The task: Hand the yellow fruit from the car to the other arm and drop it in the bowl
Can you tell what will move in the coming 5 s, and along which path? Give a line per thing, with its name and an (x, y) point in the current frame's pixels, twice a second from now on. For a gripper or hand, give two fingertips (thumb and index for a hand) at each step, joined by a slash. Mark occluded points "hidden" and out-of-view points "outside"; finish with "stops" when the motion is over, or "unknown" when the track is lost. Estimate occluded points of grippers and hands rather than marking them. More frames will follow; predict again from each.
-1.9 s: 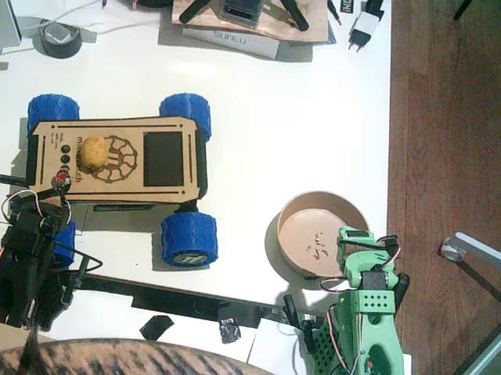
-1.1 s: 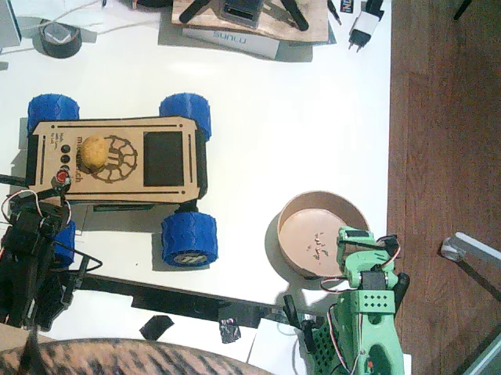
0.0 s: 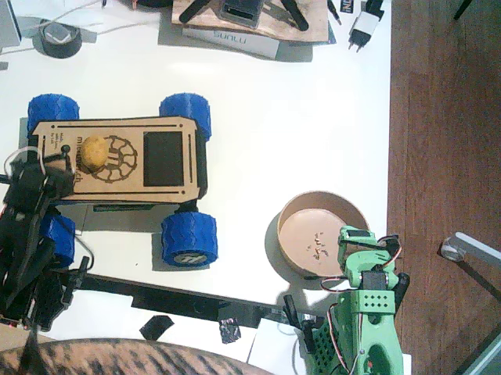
left gripper: (63, 173)/(56, 170) (72, 160)/(67, 152) (75, 165)/(69, 133) (78, 165)/(70, 129) (88, 164)/(88, 122) (103, 161)/(108, 120) (97, 169)/(103, 134) (91, 167)/(95, 132) (88, 166)/(89, 130) (90, 167)/(92, 126) (91, 167)/(94, 132)

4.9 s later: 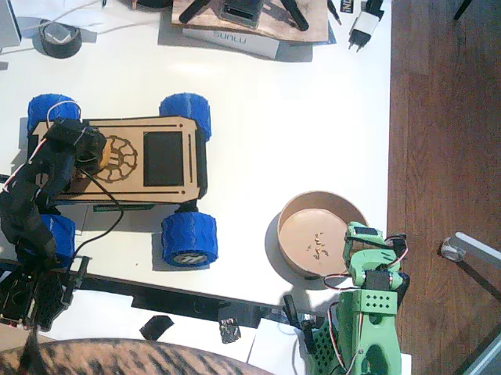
yellow fruit: (96, 153) (96, 152) (96, 150) (93, 145) (126, 170) (165, 204) (194, 238) (200, 250) (198, 249) stops
left gripper: (91, 167)/(94, 131) (91, 167)/(95, 136) (91, 165)/(96, 136) (88, 159)/(93, 130) (121, 185)/(125, 156) (160, 219)/(163, 190) (188, 254)/(188, 224) (194, 264)/(193, 235) stops
right gripper: (350, 226)/(351, 232) (350, 226)/(351, 232) (350, 226)/(351, 232) (350, 226)/(351, 232) (343, 216)/(346, 222) (333, 206)/(337, 211) (313, 201)/(318, 203) (277, 223)/(282, 221) (244, 255)/(249, 249) (225, 273)/(241, 253) (213, 261)/(235, 242)

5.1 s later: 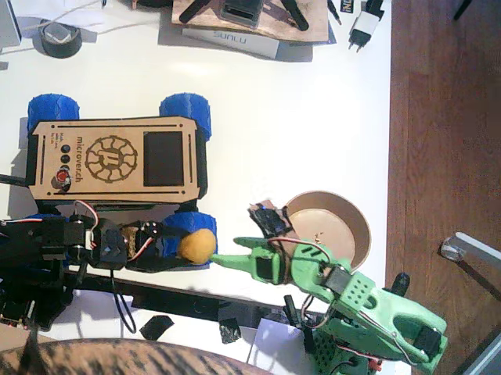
yellow fruit: (196, 246) (192, 242) (194, 237) (196, 249) (196, 249) (196, 249) (196, 250) (195, 254) (195, 256) (195, 254) (196, 251)
left gripper: (191, 261)/(190, 232) (187, 257)/(186, 228) (190, 252)/(186, 224) (191, 263)/(190, 235) (191, 264)/(190, 236) (191, 264)/(190, 236) (191, 265)/(190, 237) (189, 269)/(190, 241) (189, 270)/(190, 242) (190, 268)/(190, 240) (190, 266)/(189, 238)
right gripper: (211, 257)/(233, 240) (202, 252)/(226, 233) (204, 245)/(226, 222) (203, 244)/(223, 218) (192, 235)/(213, 212) (182, 235)/(204, 214) (175, 241)/(196, 223) (174, 241)/(195, 230) (176, 245)/(196, 236) (181, 254)/(202, 240) (187, 262)/(207, 245)

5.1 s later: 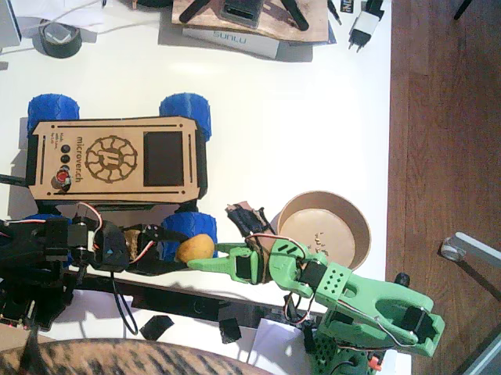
yellow fruit: (196, 251) (195, 250) (194, 246) (196, 243) (197, 242) (200, 239) (202, 234) (204, 230) (215, 219) (227, 207) (240, 195)
left gripper: (190, 266)/(189, 237) (189, 265)/(189, 237) (189, 262)/(189, 234) (190, 258)/(189, 230) (193, 256)/(191, 228) (197, 253)/(193, 226) (199, 249)/(193, 222) (201, 245)/(194, 219) (202, 248)/(190, 215) (204, 252)/(184, 210) (205, 256)/(178, 206)
right gripper: (188, 264)/(208, 246) (186, 263)/(207, 246) (184, 259)/(203, 244) (188, 252)/(201, 241) (190, 250)/(203, 240) (193, 247)/(207, 237) (196, 242)/(209, 233) (198, 238)/(211, 229) (208, 226)/(222, 219) (221, 212)/(234, 208) (233, 199)/(247, 197)

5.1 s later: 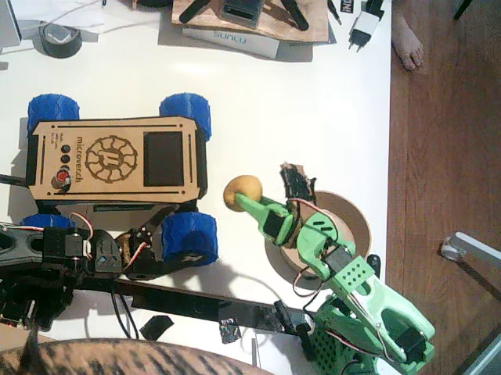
yellow fruit: (243, 193) (274, 192) (304, 193) (324, 204) (334, 211) (331, 221) (317, 237) (315, 241) stops
left gripper: (205, 257)/(177, 205) (186, 260)/(168, 207) (161, 259)/(151, 211) (106, 245)/(104, 225) (72, 229)/(70, 223) (59, 221)/(55, 216) (58, 224)/(52, 220) stops
right gripper: (236, 196)/(250, 195) (271, 188)/(280, 197) (303, 183)/(307, 201) (323, 192)/(325, 213) (332, 198)/(333, 221) (330, 200)/(332, 226) (324, 198)/(328, 231) (321, 219)/(326, 236) (323, 232)/(326, 240) (322, 234)/(325, 242) (318, 236)/(322, 243)

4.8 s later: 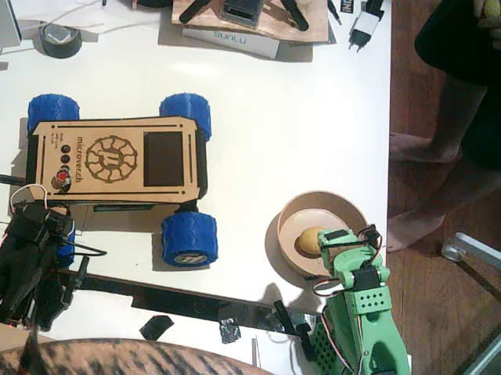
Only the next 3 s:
yellow-green fruit: (494, 9) (492, 16) (487, 32) (489, 56) (495, 75) (499, 55) (497, 44)
hand on the left: (485, 2)/(478, 16) (487, 6)/(481, 23) (477, 21)/(461, 46) (468, 47)/(455, 74) (470, 61)/(461, 78) (476, 57)/(466, 64) (474, 52)/(473, 67)
hand on the right: (499, 9)/(480, 22) (499, 19)/(486, 30) (499, 32)/(472, 44) (499, 56)/(471, 64) (499, 75)/(477, 79) (499, 65)/(484, 60) (499, 61)/(483, 63)

